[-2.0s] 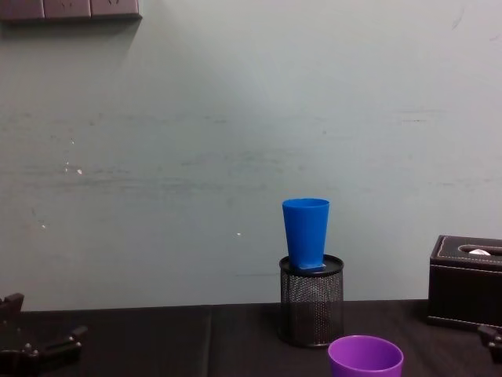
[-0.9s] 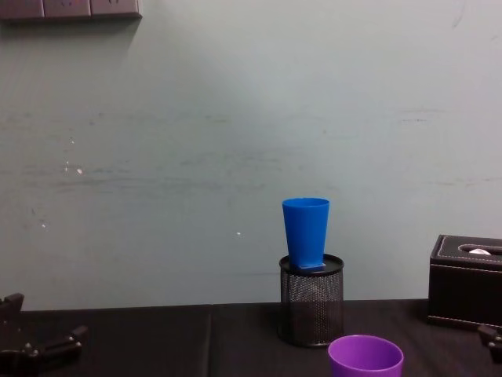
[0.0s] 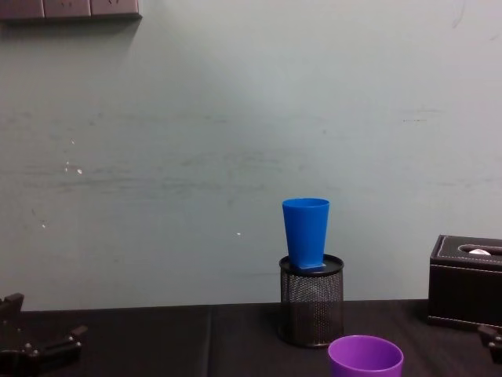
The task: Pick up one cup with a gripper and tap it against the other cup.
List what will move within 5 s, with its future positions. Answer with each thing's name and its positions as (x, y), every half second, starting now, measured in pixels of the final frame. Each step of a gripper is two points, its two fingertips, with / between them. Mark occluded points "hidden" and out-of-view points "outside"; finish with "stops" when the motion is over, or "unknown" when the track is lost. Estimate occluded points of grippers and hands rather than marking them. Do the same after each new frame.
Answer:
robot's right gripper: (483, 335)/outside (483, 335)/outside (484, 333)/outside (495, 332)/outside outside/(469, 349) outside/(424, 365) outside/(393, 355) outside/(377, 349) outside/(373, 347) stops

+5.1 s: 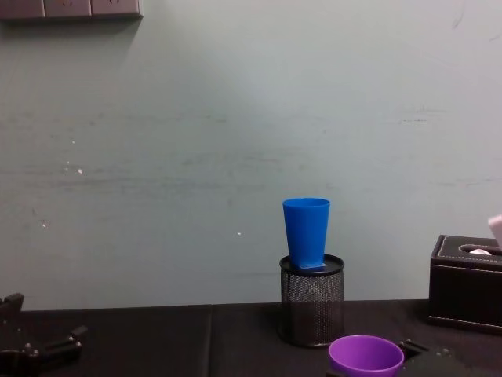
purple plastic cup: (366, 375) (366, 375) (366, 375) (366, 375) (365, 375) (363, 374) (352, 333) (345, 304) (340, 284) stops
robot's right gripper: outside/(373, 348) (332, 375)/(367, 351) (333, 375)/(366, 351) (333, 375)/(366, 351) (333, 375)/(366, 351) (333, 375)/(366, 351) (319, 321)/(351, 297) (315, 273)/(346, 253) (307, 267)/(339, 246) stops

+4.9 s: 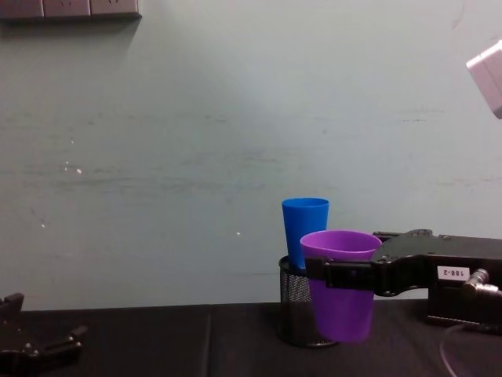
purple plastic cup: (341, 285) (341, 285) (341, 285) (341, 285) (341, 285) (341, 285) (342, 283) (343, 279) (344, 275) (338, 261) (322, 231)
robot's right gripper: (309, 267)/(340, 246) (309, 267)/(340, 246) (309, 267)/(340, 246) (309, 267)/(340, 246) (309, 267)/(340, 246) (309, 267)/(340, 246) (309, 267)/(340, 246) (309, 267)/(340, 246) (309, 267)/(340, 246) (307, 239)/(338, 224) (285, 209)/(315, 197)

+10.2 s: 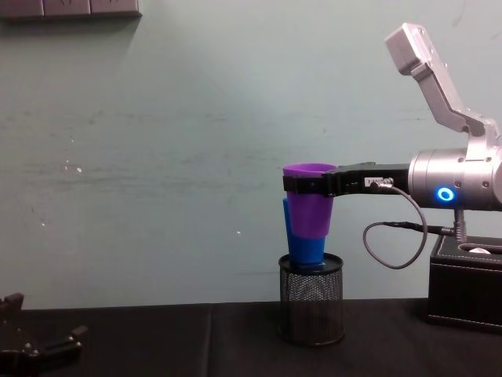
purple plastic cup: (310, 200) (310, 200) (310, 200) (310, 200) (313, 210) (318, 226) (323, 243) (327, 262) (330, 283) (331, 287) (331, 287)
robot's right gripper: (287, 183)/(315, 175) (287, 183)/(315, 175) (287, 183)/(315, 175) (287, 183)/(315, 175) (283, 183)/(311, 174) (281, 191)/(308, 182) (292, 213)/(319, 202) (301, 261)/(329, 245) (300, 266)/(328, 251) stops

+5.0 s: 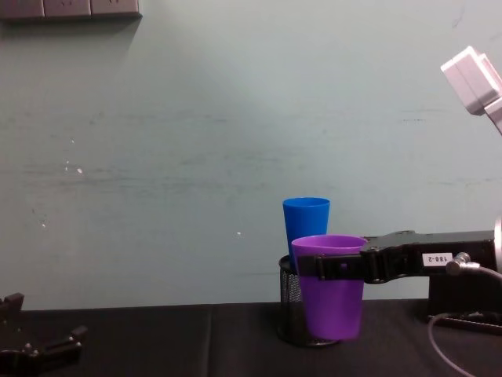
purple plastic cup: (331, 287) (350, 329) (356, 361) (354, 374) stops
robot's right gripper: (301, 266)/(329, 251) (325, 312)/(353, 296) (325, 351)/(353, 330) outside/(349, 354) outside/(352, 354) (315, 365)/(354, 334) (357, 294)/(407, 279) (401, 304)/(460, 295) stops

